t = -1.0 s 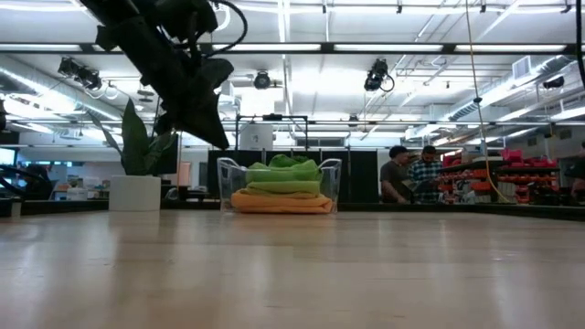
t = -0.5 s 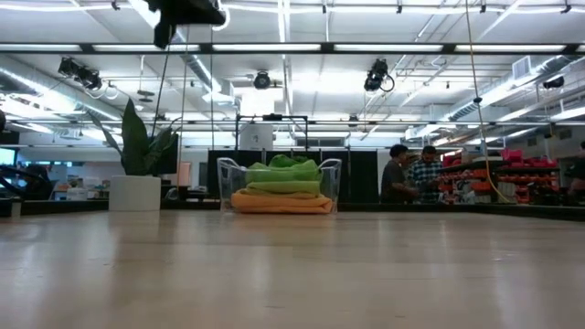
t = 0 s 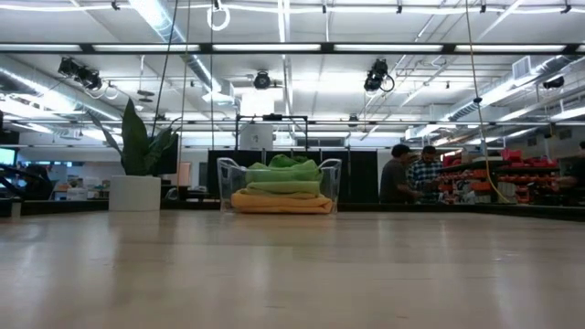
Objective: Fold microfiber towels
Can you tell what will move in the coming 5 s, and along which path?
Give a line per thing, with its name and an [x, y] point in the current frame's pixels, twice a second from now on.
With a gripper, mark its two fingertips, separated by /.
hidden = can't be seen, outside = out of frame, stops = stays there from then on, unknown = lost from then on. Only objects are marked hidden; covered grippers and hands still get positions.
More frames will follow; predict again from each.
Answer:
robot's left gripper: outside outside outside outside outside outside outside [151, 75]/[150, 71] [153, 87]/[152, 85] stops
robot's right gripper: outside outside outside outside outside outside outside [452, 48]/[450, 50] [439, 108]/[438, 109] [440, 118]/[440, 118] [440, 118]/[440, 118]

